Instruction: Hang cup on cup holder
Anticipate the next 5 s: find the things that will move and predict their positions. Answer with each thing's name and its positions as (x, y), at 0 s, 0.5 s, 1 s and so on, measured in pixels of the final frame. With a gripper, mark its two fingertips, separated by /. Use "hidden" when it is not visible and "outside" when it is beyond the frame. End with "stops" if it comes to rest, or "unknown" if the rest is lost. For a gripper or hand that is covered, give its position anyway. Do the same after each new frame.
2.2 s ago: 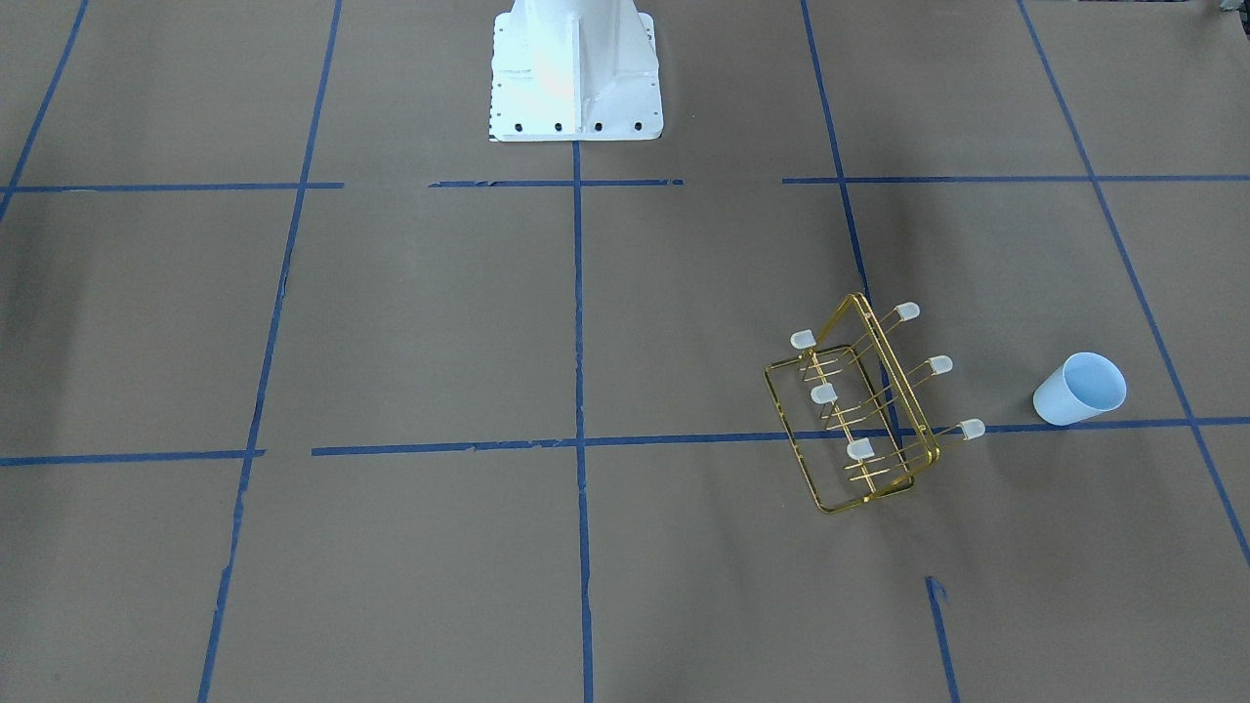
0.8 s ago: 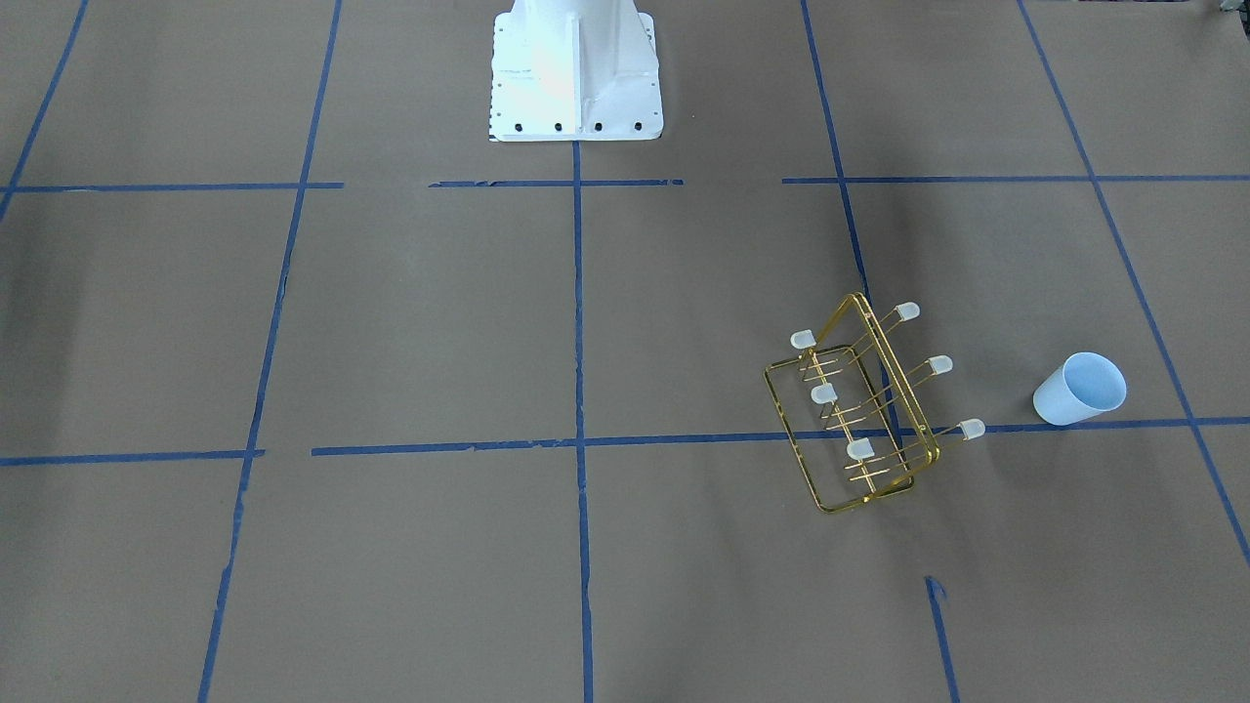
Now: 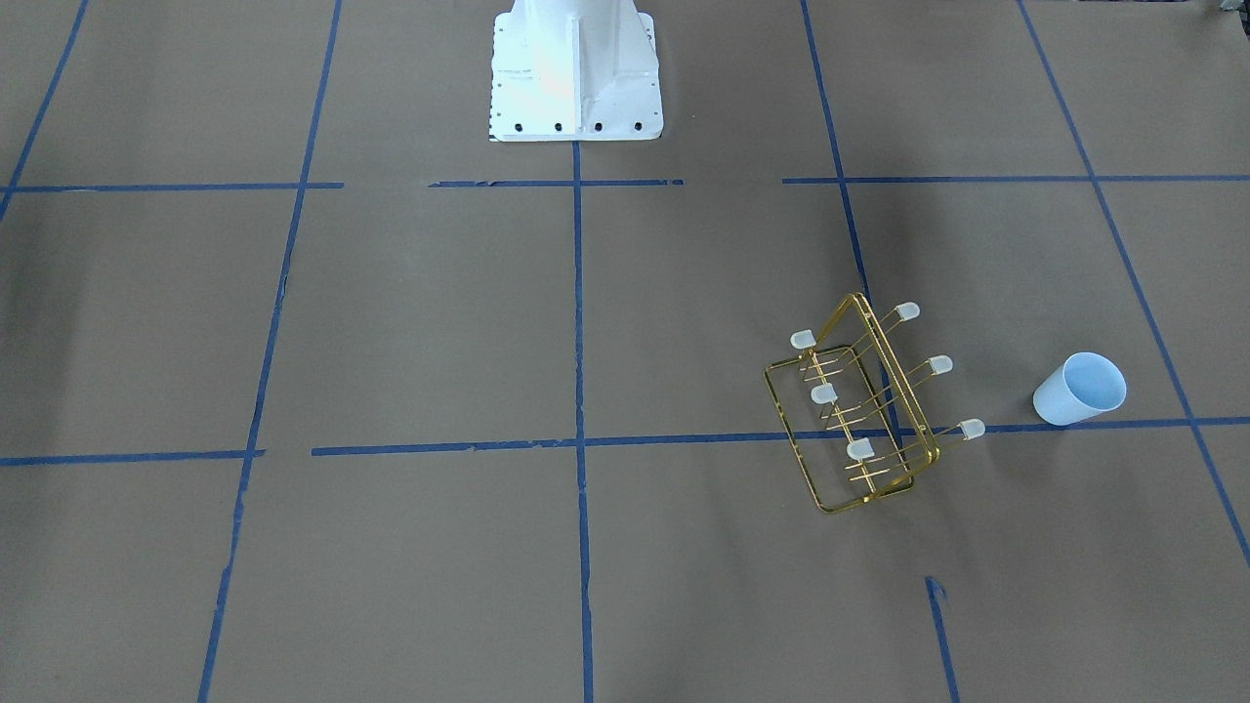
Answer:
robot's left gripper: outside outside outside outside/(1215, 343) (1231, 336)/(1149, 336) (1189, 309)/(1117, 312) (1179, 310)/(1115, 315) (1171, 312)/(1106, 319) (1136, 323)/(1067, 329) (1113, 341)/(1045, 346) (1091, 349)/(1024, 353)

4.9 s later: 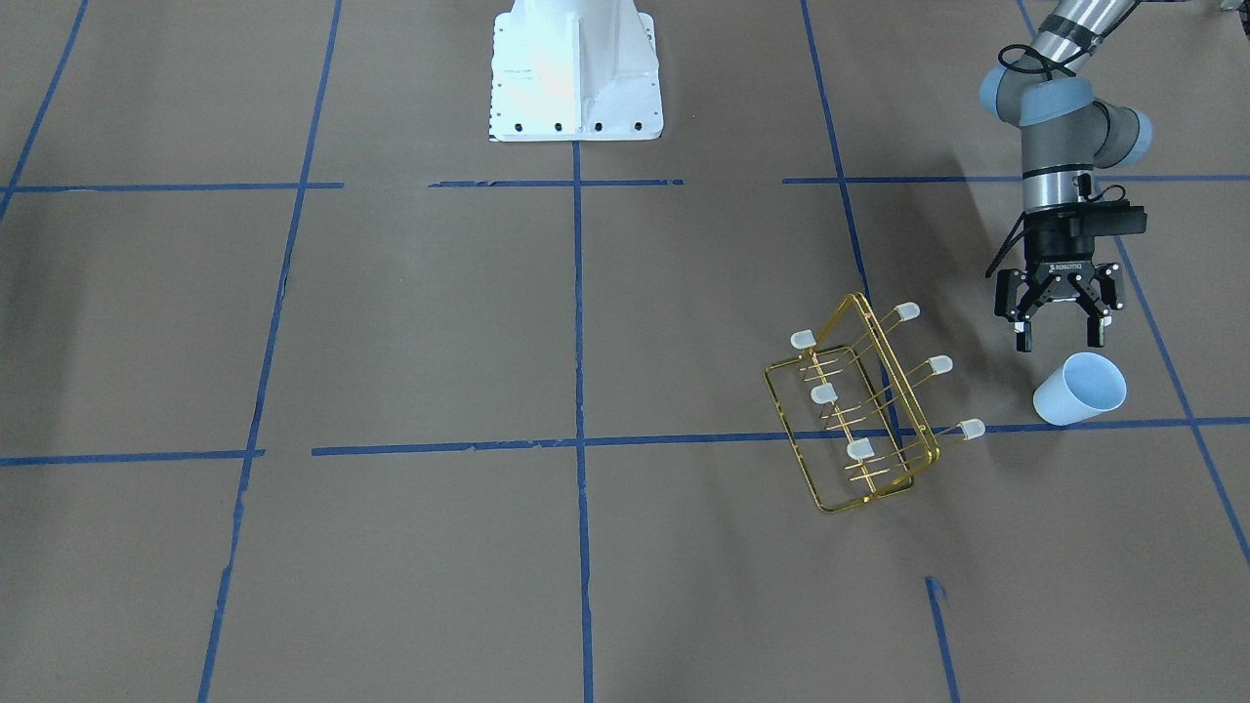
light blue cup: (1078, 389) (1078, 389) (1081, 393) (1085, 397) (1087, 399) (1090, 401) (1092, 401) (1098, 394) (1103, 387) (1114, 353) (1128, 301)
robot's left gripper: (1093, 348)/(1026, 352) (1097, 356)/(1031, 361) (1107, 385)/(1041, 391) (1117, 407)/(1052, 415) (1115, 416)/(1053, 425) (1107, 420)/(1047, 428) (1100, 422)/(1044, 429) (1091, 425)/(1046, 431) (1096, 425)/(1049, 429) (1114, 382)/(1063, 382) (1130, 343)/(1072, 338)

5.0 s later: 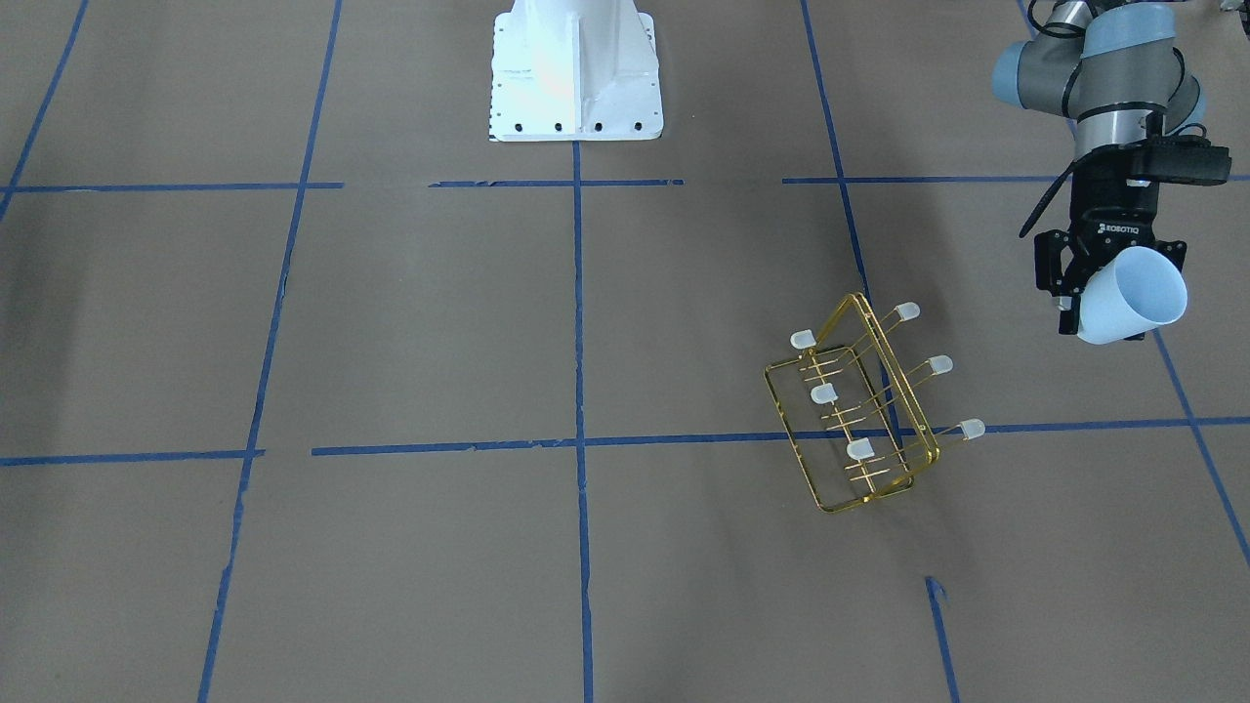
light blue cup: (1129, 297) (1141, 288) (1154, 280) (1145, 268) (1115, 254) (1085, 239) (1044, 242) (998, 264) (978, 271) (966, 283) (953, 294)
robot's left gripper: (1131, 342)/(1072, 337) (1138, 332)/(1066, 329) (1182, 316)/(1109, 324) (1248, 292)/(1183, 316) (1238, 247)/(1202, 277) (1170, 222)/(1171, 246) (1085, 239)/(1104, 257) (1024, 262)/(1050, 277) (1005, 269)/(1034, 284) (986, 284)/(1015, 298) (973, 296)/(1003, 309)

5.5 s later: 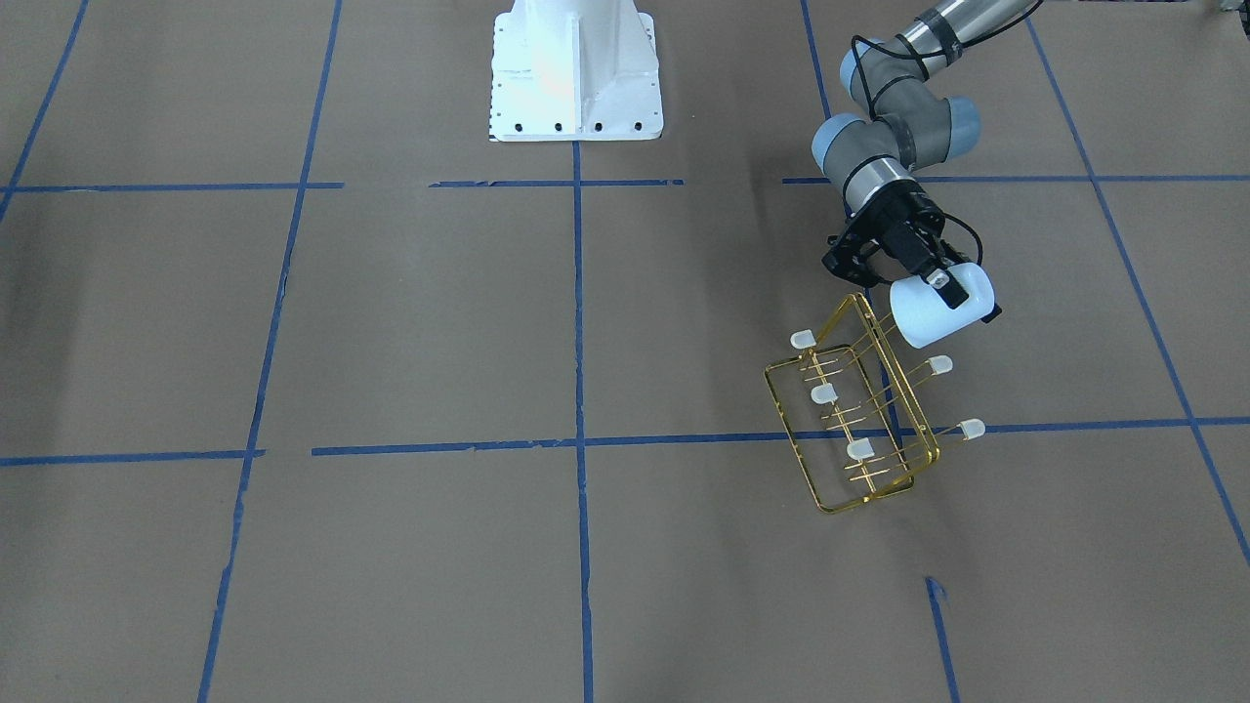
light blue cup: (941, 305) (929, 313) (923, 317) (909, 323) (895, 328) stops
robot's left gripper: (964, 304)/(994, 316) (949, 314)/(980, 326) (942, 319)/(974, 330) (937, 320)/(969, 332) (928, 313)/(972, 329) (942, 297)/(983, 317) (1020, 250)/(1045, 283) (1112, 189)/(1104, 244) (1183, 151)/(1122, 222) (1220, 137)/(1123, 201) (1213, 145)/(1117, 210)

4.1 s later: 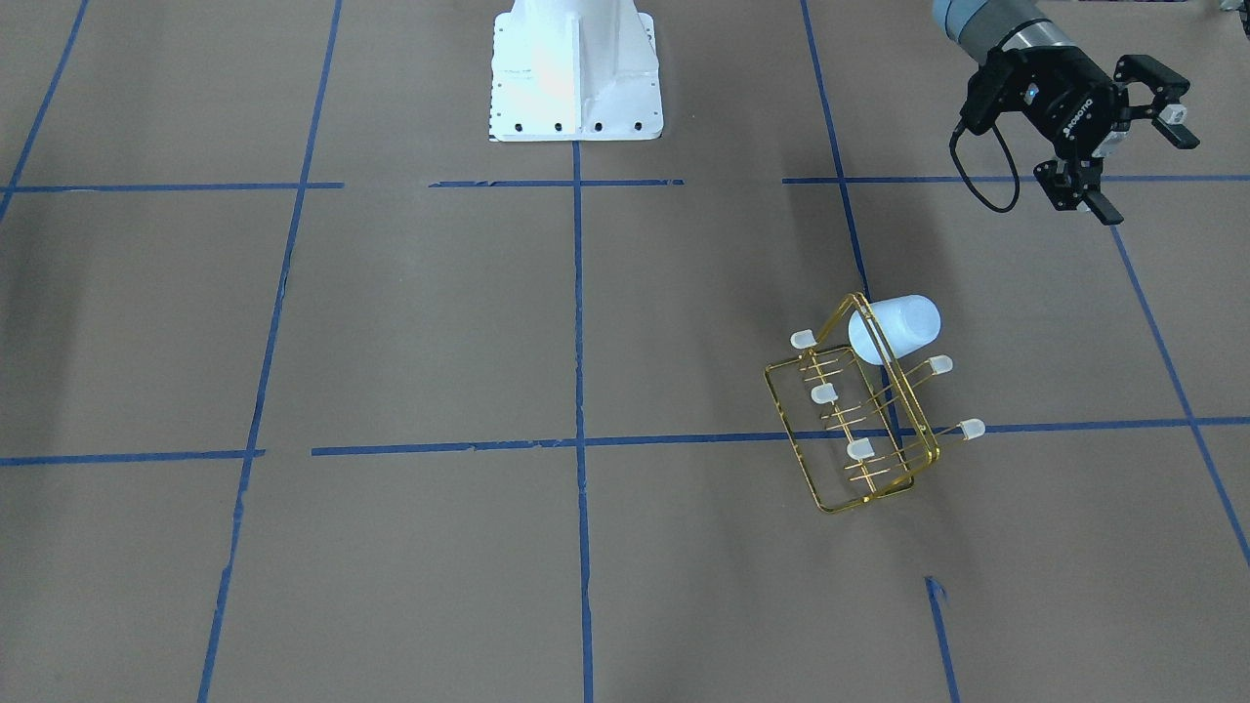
robot's left gripper: (1189, 149)/(1121, 220) (1220, 137)/(1122, 200) (1210, 148)/(1114, 212) (1160, 212)/(1054, 238) (1130, 275)/(1035, 257) (1155, 291)/(1075, 261) (1177, 276)/(1113, 265) (1219, 256)/(1158, 256) outside outside outside

